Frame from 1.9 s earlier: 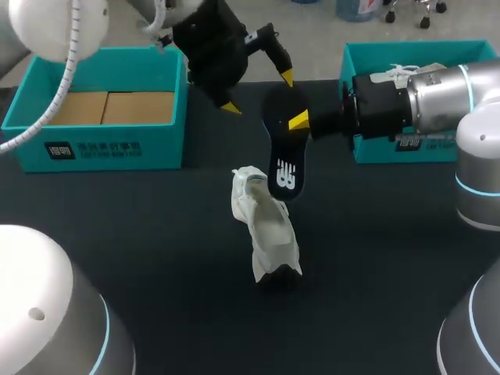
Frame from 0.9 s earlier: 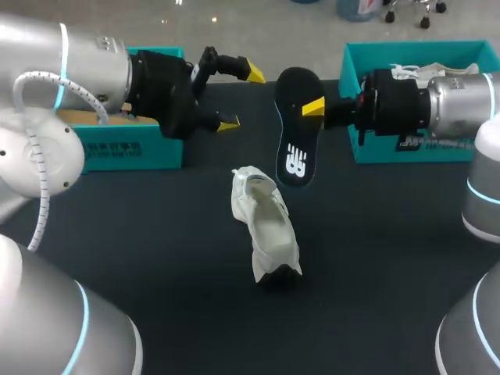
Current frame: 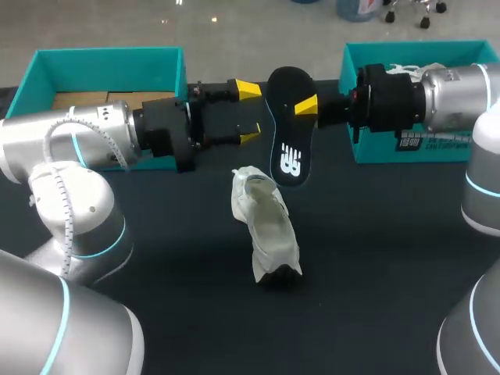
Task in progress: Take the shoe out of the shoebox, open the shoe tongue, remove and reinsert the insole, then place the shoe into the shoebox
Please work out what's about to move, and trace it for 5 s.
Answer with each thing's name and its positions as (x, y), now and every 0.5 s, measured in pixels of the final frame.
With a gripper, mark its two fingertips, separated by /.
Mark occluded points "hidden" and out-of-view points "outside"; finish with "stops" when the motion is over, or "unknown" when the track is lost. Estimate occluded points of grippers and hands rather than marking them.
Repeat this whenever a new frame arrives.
black insole: (291, 123) (280, 127) (279, 128) (278, 128) (277, 124) (278, 126) (278, 127) (278, 127) (279, 133) (276, 150) (256, 154)
robot's left gripper: (258, 93)/(258, 127) (271, 104)/(272, 119) (272, 111)/(272, 117) (274, 114)/(275, 117) (269, 112)/(269, 114) (269, 114)/(270, 117) (269, 114)/(270, 117) (269, 114)/(270, 117) (269, 114)/(270, 117) (267, 141)/(268, 144) (255, 147)/(255, 151)
robot's right gripper: (295, 112)/(295, 114) (283, 115)/(284, 117) (282, 115)/(282, 117) (287, 113)/(289, 126) (319, 105)/(326, 142) (321, 105)/(328, 143) (352, 119)/(365, 149) (393, 144)/(409, 175) (405, 155)/(420, 186) stops

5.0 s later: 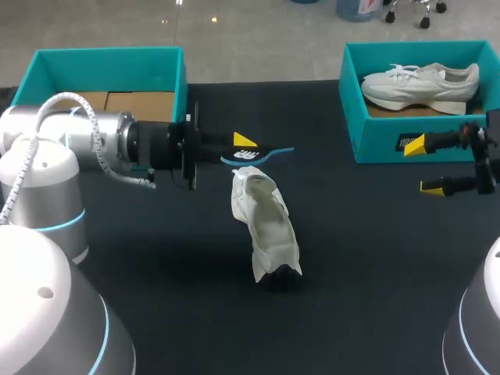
black insole: (256, 154) (256, 152) (251, 186) (246, 217) (246, 229) (244, 232) (244, 232) (247, 229) (250, 227) (254, 226) (260, 224)
robot's left gripper: (255, 147)/(255, 151) (255, 146)/(255, 149) (250, 179)/(250, 182) (245, 216)/(245, 219) (244, 221)/(243, 224) (240, 229)/(239, 232) (238, 221)/(238, 224) (240, 224)/(240, 227) (245, 223)/(245, 225) (252, 222)/(252, 225) (256, 220)/(256, 223)

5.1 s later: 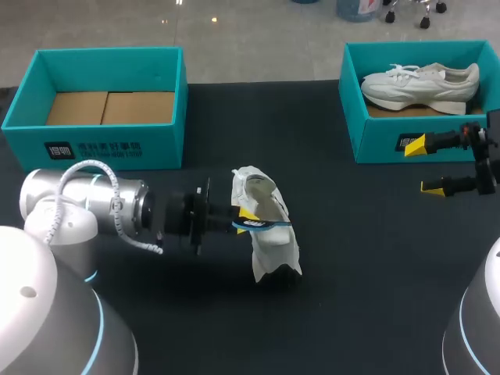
black insole: (261, 224) (261, 224) (265, 227) (268, 230) (268, 231) (270, 232) (272, 232) (272, 232) (270, 233) (268, 228) (268, 226)
robot's left gripper: (258, 222)/(257, 224) (256, 224)/(256, 227) (261, 225)/(261, 227) (263, 226)/(263, 228) (263, 230)/(263, 233) (263, 226)/(263, 229) (265, 224)/(265, 226) (264, 224)/(265, 229) (264, 228)/(265, 236) (260, 227)/(260, 229) (262, 218)/(264, 233)

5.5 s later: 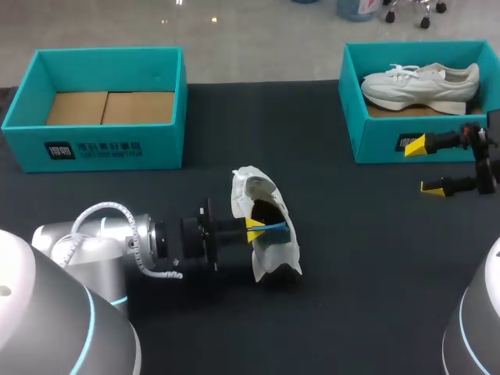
robot's left gripper: (263, 228)/(263, 230) (265, 222)/(265, 224) (266, 227)/(267, 229) (269, 226)/(270, 227) (266, 226)/(267, 227) (267, 218)/(269, 233) (265, 229)/(265, 231) (267, 222)/(267, 224) (271, 227)/(271, 230) (270, 222)/(270, 225) (272, 219)/(273, 230)

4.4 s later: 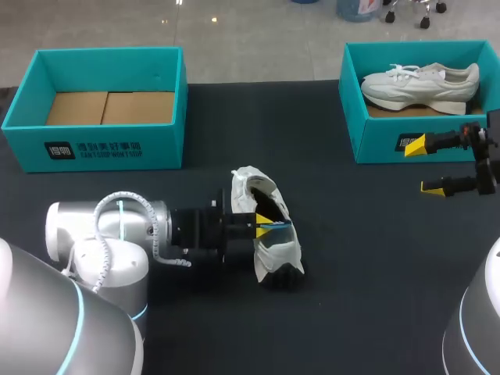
robot's left gripper: (270, 225)/(270, 228) (273, 217)/(273, 230) (272, 227)/(272, 230) (272, 225)/(272, 227) (275, 220)/(275, 234) (267, 215)/(267, 230) (264, 218)/(264, 219) (258, 212)/(258, 213) (257, 213)/(257, 213) (250, 214)/(249, 215) (260, 216)/(259, 216)

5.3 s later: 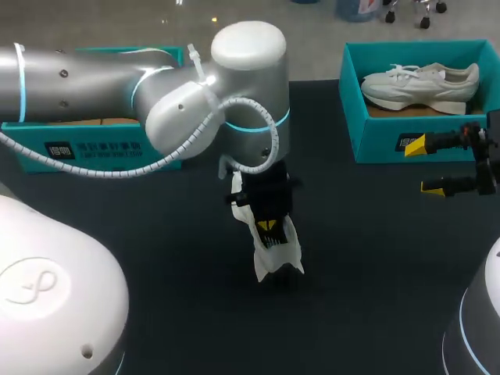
robot's left gripper: (266, 226)/(266, 226) (271, 238)/(270, 238) (281, 241)/(280, 241) (278, 249)/(278, 249) (274, 238)/(274, 238) (273, 215)/(264, 217) (284, 213)/(246, 221) (280, 201)/(241, 209) (274, 177)/(235, 187) (257, 142)/(220, 155) (238, 151)/(230, 154)

